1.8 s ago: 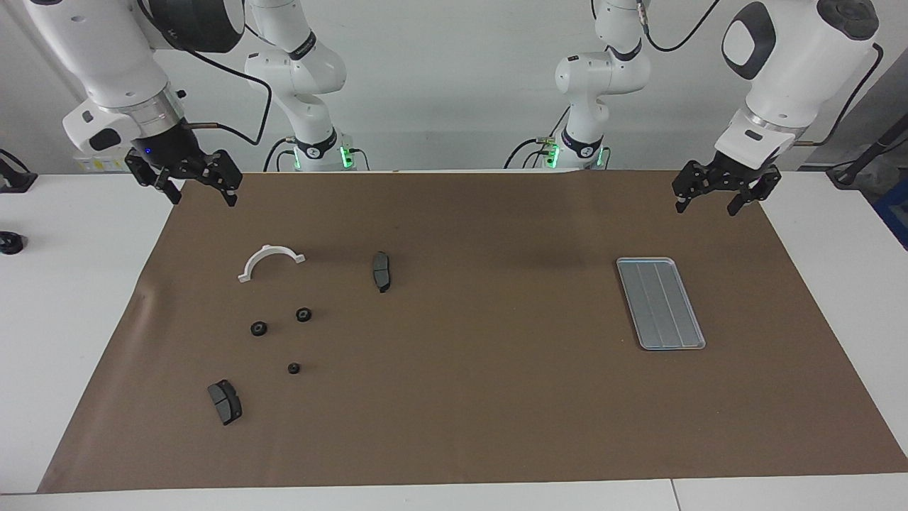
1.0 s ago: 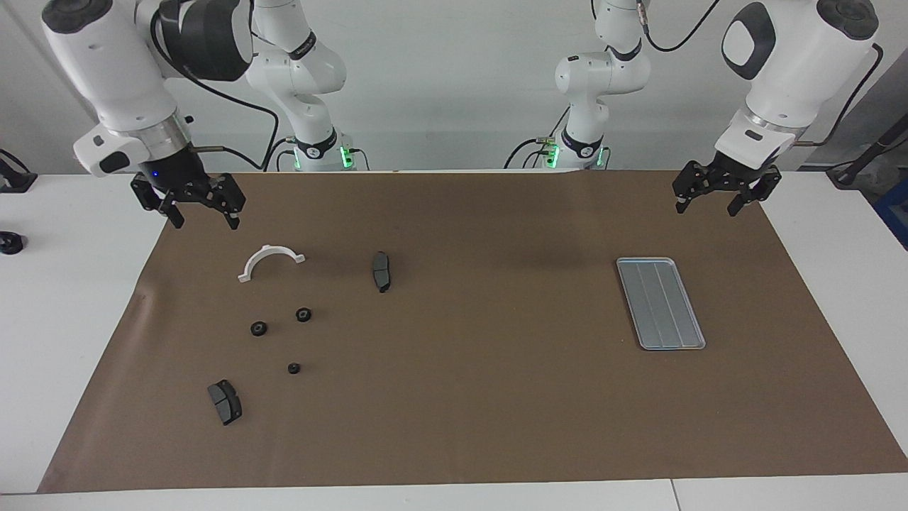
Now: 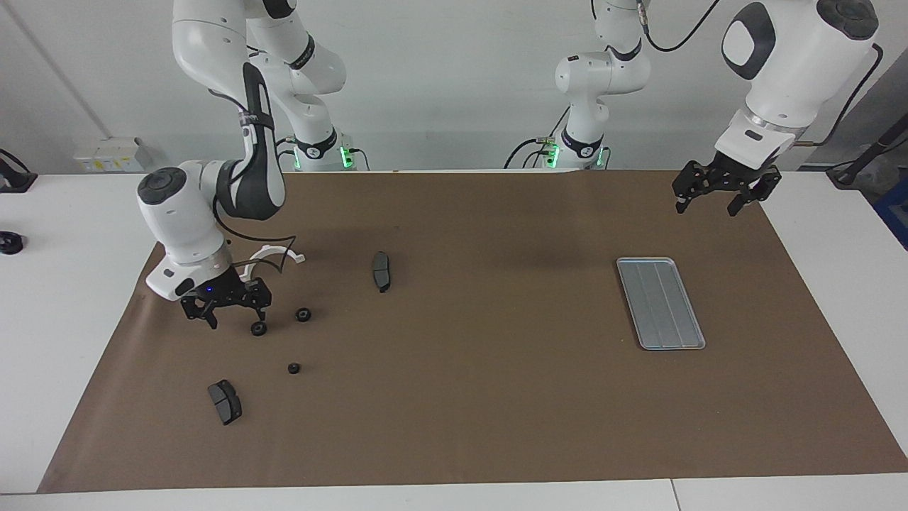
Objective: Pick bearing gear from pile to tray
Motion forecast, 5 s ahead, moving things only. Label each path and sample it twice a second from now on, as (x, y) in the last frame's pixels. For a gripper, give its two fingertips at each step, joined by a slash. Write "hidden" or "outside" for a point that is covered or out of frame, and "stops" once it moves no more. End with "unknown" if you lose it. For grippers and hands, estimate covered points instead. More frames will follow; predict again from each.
black bearing gear: (258, 328) (258, 328) (258, 328) (260, 328) (283, 322) (400, 296) (474, 305) (487, 325) stops
robot's left gripper: (683, 209)/(731, 211) (682, 209)/(731, 211) (682, 208)/(730, 210) (683, 209)/(731, 210) (684, 208)/(731, 210) (681, 209)/(729, 211) (668, 213)/(715, 216) (658, 213)/(706, 216) (620, 233)/(668, 237) (564, 257)/(611, 265) (512, 291)/(555, 303)
robot's right gripper: (224, 333)/(267, 325) (232, 334)/(270, 327) (240, 335)/(271, 330) (251, 336)/(266, 334) (290, 320)/(305, 318) (394, 301)/(410, 302) (465, 311)/(480, 314) (470, 327)/(498, 331) (373, 326)/(417, 335) (293, 320)/(338, 317) (275, 321)/(315, 310)

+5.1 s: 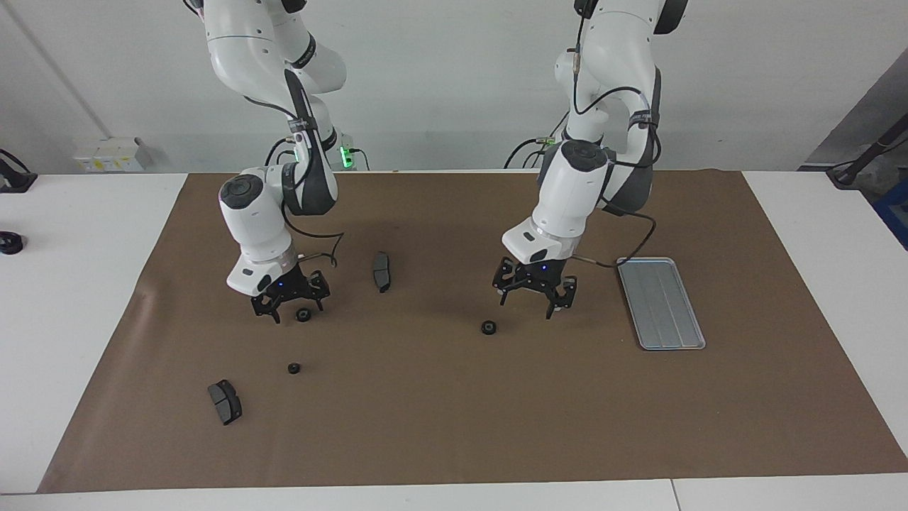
black bearing gear: (488, 328) (488, 328) (488, 328) (488, 328) (494, 326) (538, 321) (613, 307) (651, 288) (650, 274) stops
black bearing gear: (304, 314) (304, 314) (304, 314) (305, 313) (322, 302) (364, 300) (429, 308) (478, 324) (491, 339) stops
robot's left gripper: (505, 302)/(548, 314) (479, 330)/(518, 343) (463, 320)/(499, 333) (460, 317)/(496, 330) (479, 329)/(494, 333) (526, 317)/(542, 320) (627, 306)/(644, 309) (645, 286)/(661, 288) (647, 275)/(662, 276) (645, 272)/(659, 273) (639, 275)/(678, 279)
robot's right gripper: (278, 321)/(318, 309) (286, 319)/(317, 310) (292, 319)/(311, 314) (300, 318)/(314, 314) (314, 306)/(330, 304) (353, 299)/(370, 298) (437, 308)/(454, 308) (486, 336)/(501, 335) (472, 339)/(508, 338) (358, 343)/(403, 348) (258, 357)/(304, 351)

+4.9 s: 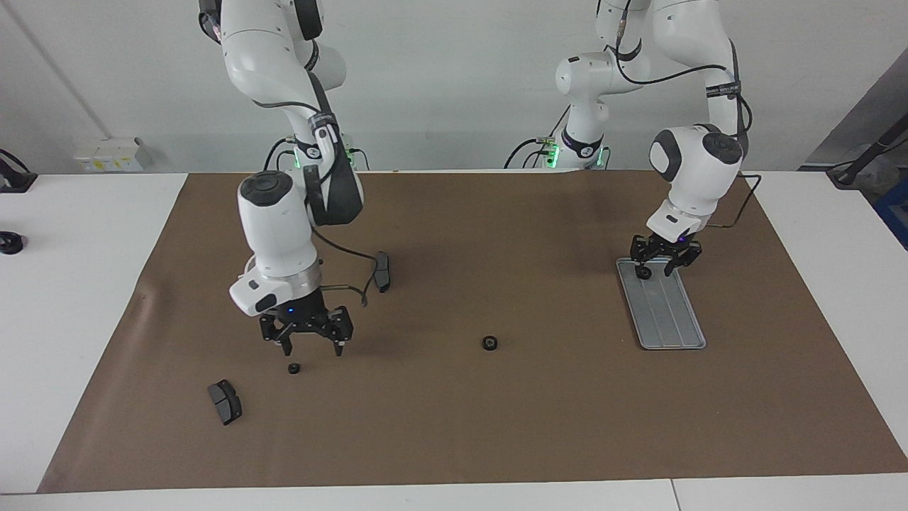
black bearing gear: (490, 342) (490, 342) (490, 342) (490, 342) (490, 342) (490, 342) (489, 342) (542, 333) (624, 319) (683, 309) (680, 311)
small black bearing gear: (294, 368) (294, 368) (294, 368) (294, 368) (294, 368) (294, 368) (294, 370) (366, 344) (454, 321) (486, 331) (481, 341)
robot's left gripper: (640, 273)/(675, 277) (607, 285)/(650, 295) (539, 292)/(581, 304) (486, 326)/(526, 342) (467, 332)/(505, 349) (469, 331)/(505, 347) (480, 343)/(494, 349) (528, 347)/(544, 352) (634, 318)/(650, 321) (678, 307)/(693, 308) (679, 312)/(693, 312)
robot's right gripper: (266, 356)/(313, 352) (268, 362)/(311, 353) (271, 369)/(302, 362) (280, 371)/(303, 366) (281, 374)/(302, 370) (287, 375)/(298, 372) (287, 375)/(298, 373) (356, 345)/(367, 345) (462, 323)/(472, 323) (479, 336)/(490, 336) (438, 346)/(479, 348)

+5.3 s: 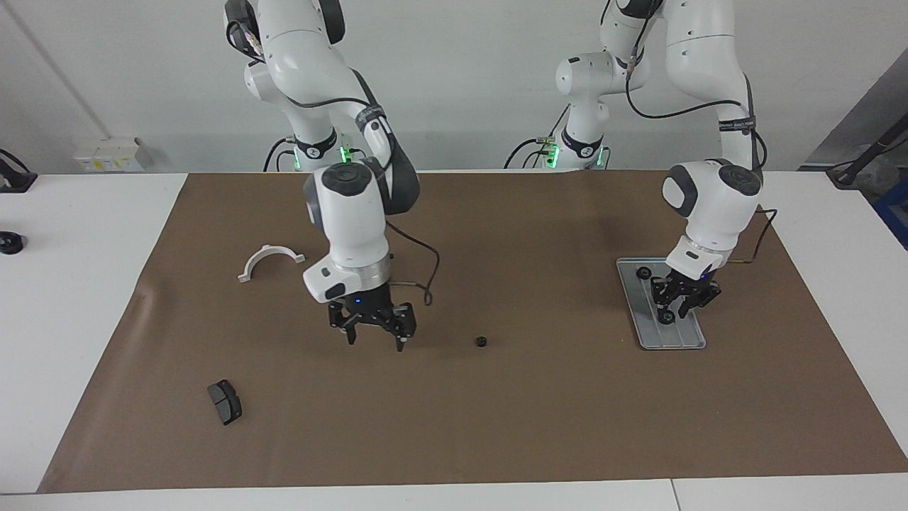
small black bearing gear: (481, 341) (481, 341) (481, 341) (481, 341) (481, 341) (481, 341) (481, 341) (480, 342) (502, 353) (626, 322) (662, 308)
robot's left gripper: (664, 315)/(682, 316) (650, 319)/(693, 324) (574, 319)/(619, 331) (495, 321)/(535, 337) (462, 326)/(499, 343) (466, 331)/(494, 344) (468, 335)/(489, 344) (475, 342)/(484, 346) (513, 348)/(523, 352) (618, 322)/(629, 325) (660, 309)/(670, 310)
robot's right gripper: (353, 342)/(397, 348) (267, 318)/(309, 325) (216, 284)/(261, 288) (189, 215)/(238, 218) (184, 200)/(236, 200) (183, 195)/(234, 196) (179, 195)/(231, 196) (180, 195)/(231, 196) (178, 192)/(231, 195) stops

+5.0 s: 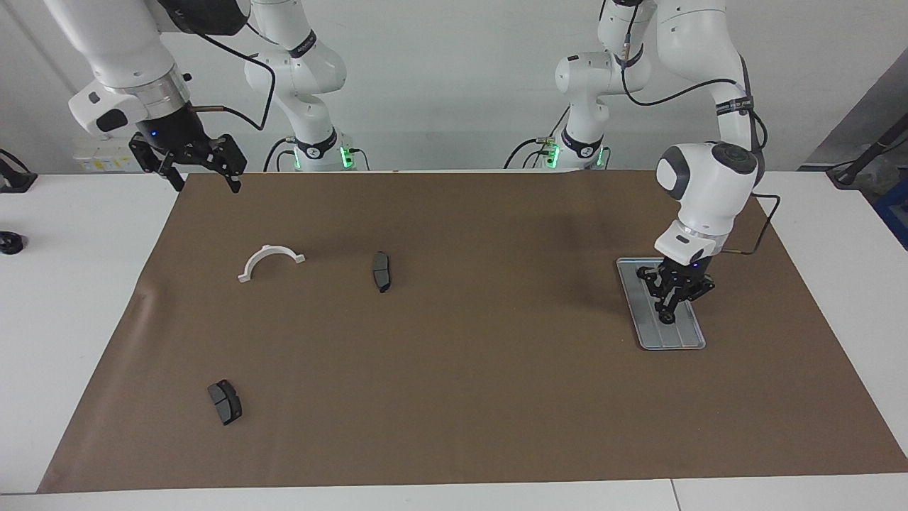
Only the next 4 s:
robot's left gripper: (660, 309)/(671, 310) (656, 303)/(666, 304) (639, 300)/(660, 303) (653, 281)/(696, 284) (664, 238)/(710, 242) (645, 196)/(693, 201) (640, 194)/(687, 199) (654, 194)/(701, 197) (662, 194)/(711, 195)

